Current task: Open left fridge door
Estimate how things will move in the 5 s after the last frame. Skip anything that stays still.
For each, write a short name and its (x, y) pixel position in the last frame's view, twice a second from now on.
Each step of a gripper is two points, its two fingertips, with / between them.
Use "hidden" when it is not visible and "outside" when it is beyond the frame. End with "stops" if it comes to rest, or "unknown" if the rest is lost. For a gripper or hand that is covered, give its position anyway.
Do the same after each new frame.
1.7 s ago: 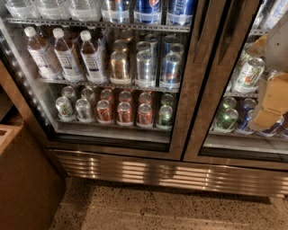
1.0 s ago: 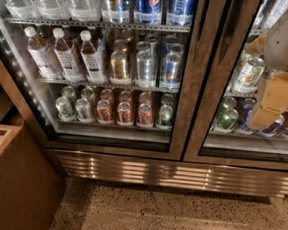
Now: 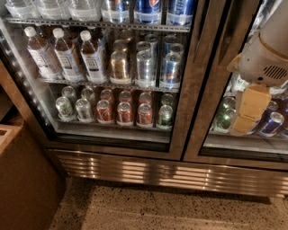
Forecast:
robot gripper: (228, 68)/(232, 133) (231, 70)/(246, 132) (227, 71)/(253, 129) (225, 69)/(250, 128) (227, 64)/(252, 125) (239, 51)/(265, 124) (241, 47)/(270, 123) (237, 48)/(271, 122) (230, 46)/(266, 120) (223, 42)/(256, 116) (215, 39)/(247, 112)

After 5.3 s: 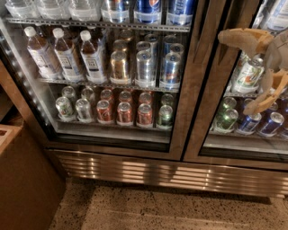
steel-framed glass fridge door: (110, 72) (110, 72) (110, 72) (110, 72) (110, 72) (110, 72) (110, 72) (110, 72) (110, 72) (127, 71) (144, 71)
robot gripper: (219, 36)/(244, 111) (221, 35)/(242, 110) (225, 35)/(241, 110) (230, 35)/(240, 110) (232, 21)/(242, 92) (231, 24)/(240, 97) (230, 26)/(239, 99) (224, 31)/(237, 97) (224, 31)/(235, 97) (230, 29)/(232, 95) (236, 29)/(231, 90)

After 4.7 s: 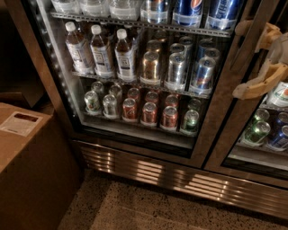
steel-framed glass fridge door: (143, 71) (144, 71) (144, 71) (144, 71) (144, 73) (144, 74) (141, 73) (138, 72) (122, 76) (98, 83) (72, 94)
robot gripper: (236, 29)/(234, 93) (236, 29)/(230, 88) (237, 30)/(228, 73) (236, 31)/(229, 55) (235, 38)/(231, 51) (234, 45)/(231, 51) (232, 46)/(230, 52) (231, 48)/(228, 52) (229, 49)/(227, 52) (228, 47)/(228, 56) (228, 43)/(231, 67)

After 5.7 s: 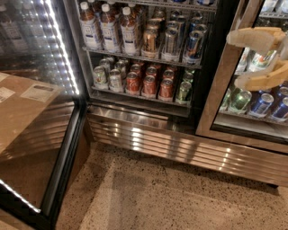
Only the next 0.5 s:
steel-framed glass fridge door: (36, 108) (36, 88)
robot gripper: (227, 38)/(235, 82) (234, 30)/(245, 91)

